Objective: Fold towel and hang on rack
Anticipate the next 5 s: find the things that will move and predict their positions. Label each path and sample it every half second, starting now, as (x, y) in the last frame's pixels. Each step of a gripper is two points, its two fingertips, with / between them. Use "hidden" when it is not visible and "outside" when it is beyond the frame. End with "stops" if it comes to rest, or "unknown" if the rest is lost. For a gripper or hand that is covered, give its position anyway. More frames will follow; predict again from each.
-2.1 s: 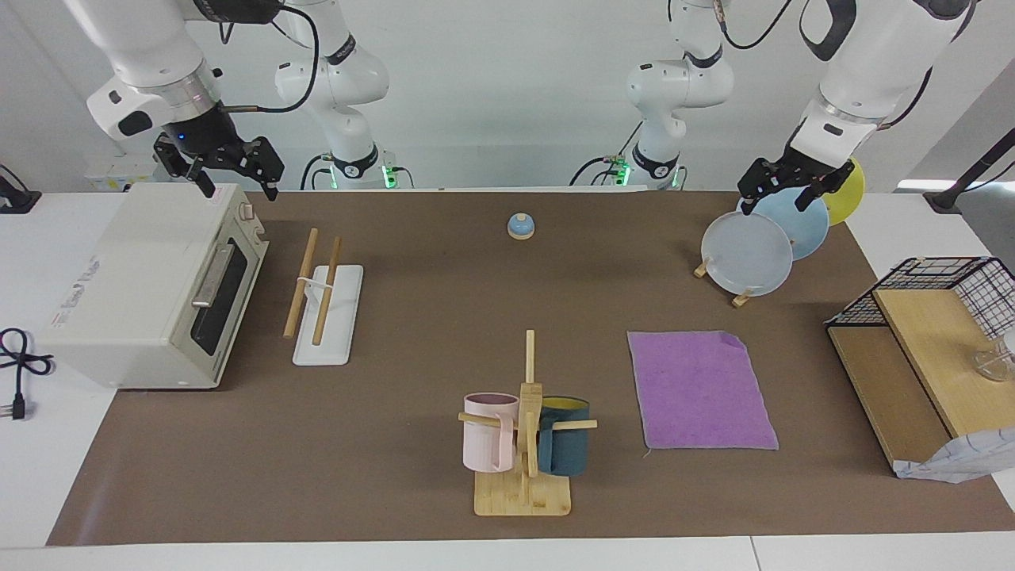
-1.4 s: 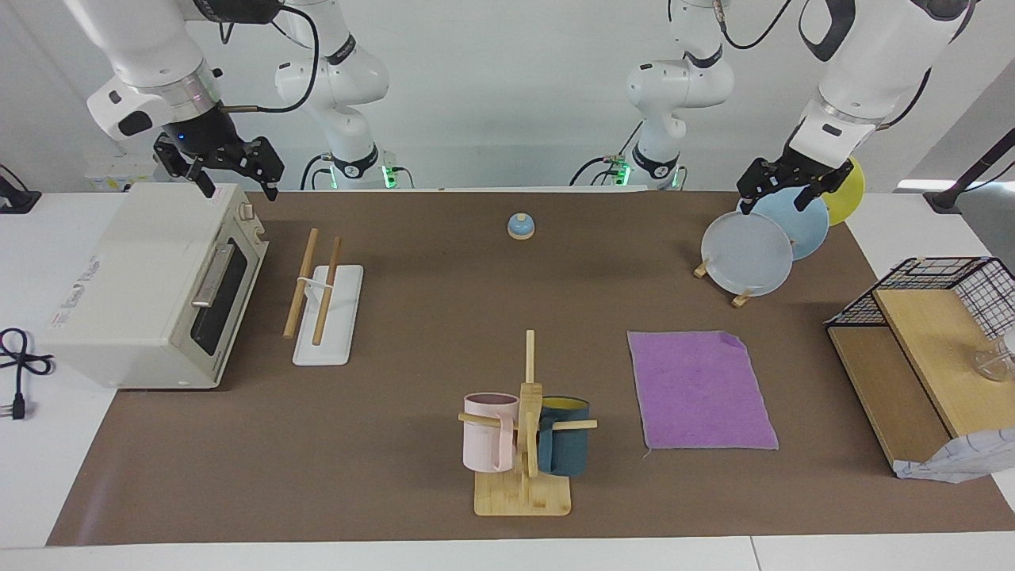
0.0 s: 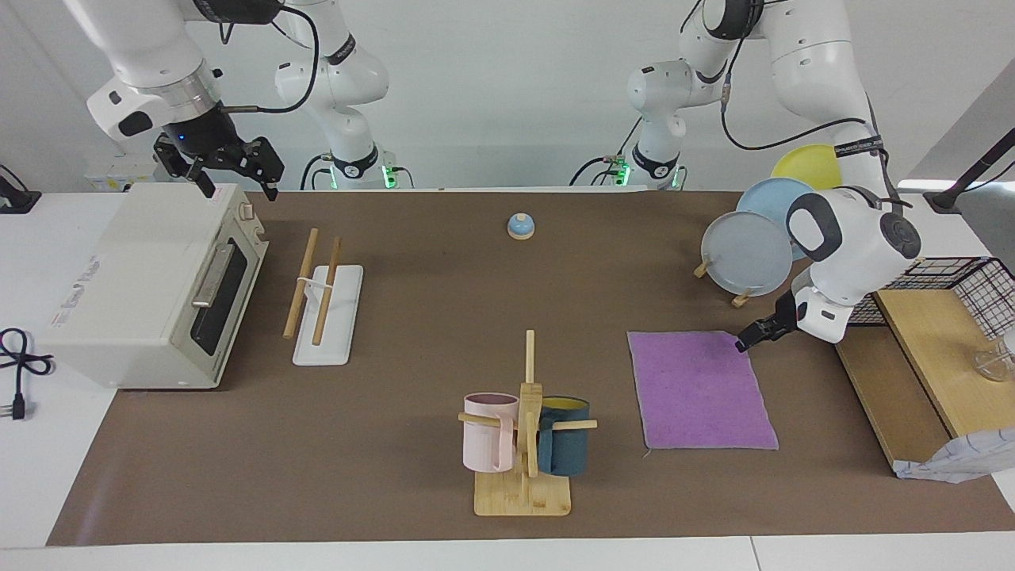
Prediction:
purple and gray towel: (701, 390) (701, 390) (701, 390) (701, 390) (701, 390) (699, 389) (676, 389) (650, 382) stops
robot's left gripper: (743, 350)/(772, 339) (748, 352)/(768, 343) (741, 352)/(757, 344) (742, 350)/(748, 347) (743, 348)/(743, 348) (740, 345)/(740, 344) (655, 336)/(656, 336) (612, 345)/(612, 345) (634, 343)/(664, 336) (638, 343)/(670, 336) (636, 344)/(659, 339)
robot's right gripper: (213, 193)/(271, 196) (213, 193)/(271, 196) (211, 195)/(270, 198) (212, 196)/(270, 199) (212, 196)/(271, 199) (222, 198)/(281, 200) (225, 199)/(284, 200) (226, 199)/(284, 200) (228, 201)/(286, 201) (241, 201)/(298, 201) (247, 203)/(304, 202)

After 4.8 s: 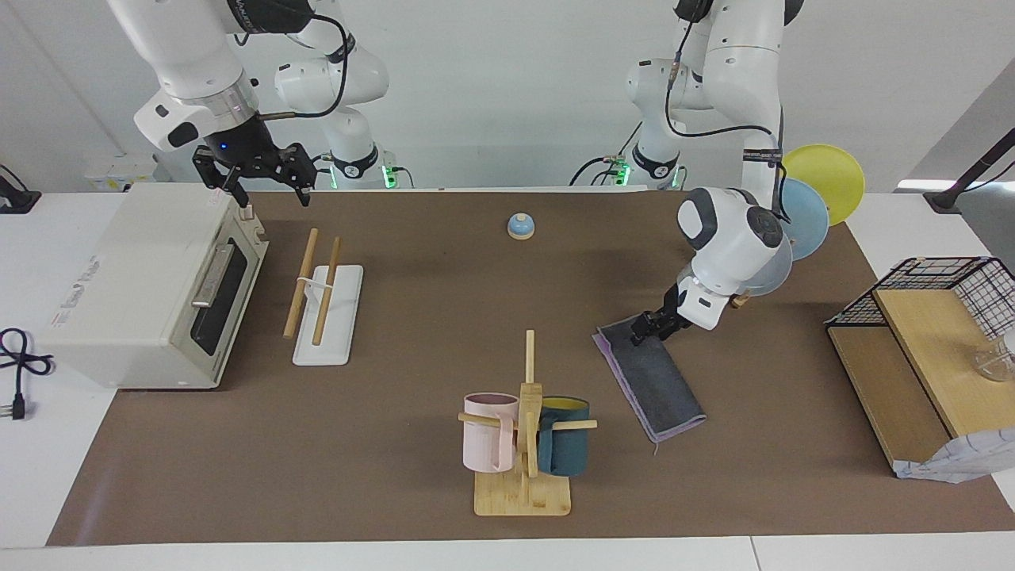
purple and gray towel: (650, 379) (649, 379) (653, 367) (625, 328) (570, 274) (540, 256) (534, 258) (537, 262) (534, 265) (521, 271) (474, 296)
robot's left gripper: (636, 344)/(662, 338) (644, 344)/(649, 342) (648, 338)/(648, 338) (634, 305)/(634, 305) (585, 248)/(585, 248) (548, 236)/(548, 235) (545, 236)/(545, 235) (545, 236)/(545, 235) (545, 236)/(545, 235) (542, 236)/(541, 233) (562, 252)/(547, 219)
robot's right gripper: (247, 203)/(304, 202) (247, 203)/(304, 202) (248, 203)/(305, 202) (306, 212)/(349, 216) (428, 210)/(436, 230) (507, 189)/(504, 219) (524, 206)/(521, 236) (521, 236)/(521, 265) (526, 253)/(526, 263) (525, 260)/(525, 261) (468, 281)/(469, 281)

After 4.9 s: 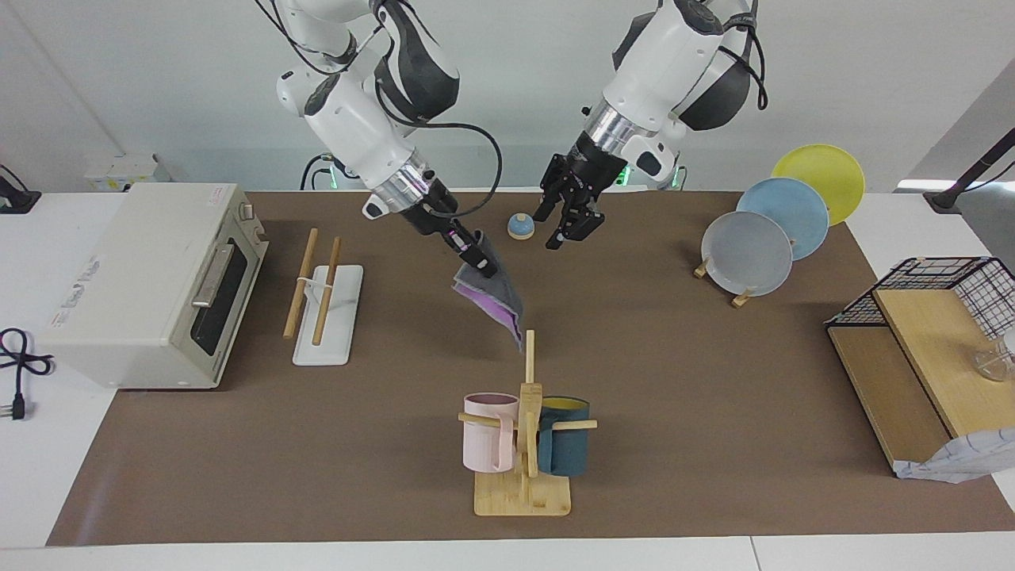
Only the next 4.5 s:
purple and gray towel: (492, 292) (400, 312) (327, 302) (306, 290) (305, 290) (318, 294) stops
robot's left gripper: (555, 249)/(542, 221) (626, 273)/(621, 238) (696, 276)/(716, 252) (742, 243)/(784, 230) (740, 208)/(789, 201) stops
robot's right gripper: (483, 276)/(483, 277) (389, 295)/(390, 296) (311, 277)/(312, 278) (272, 271)/(273, 272) (261, 270)/(263, 271) (245, 261)/(275, 273) (230, 241)/(277, 254) (209, 212)/(263, 219) (201, 199)/(258, 205) (193, 199)/(249, 206)

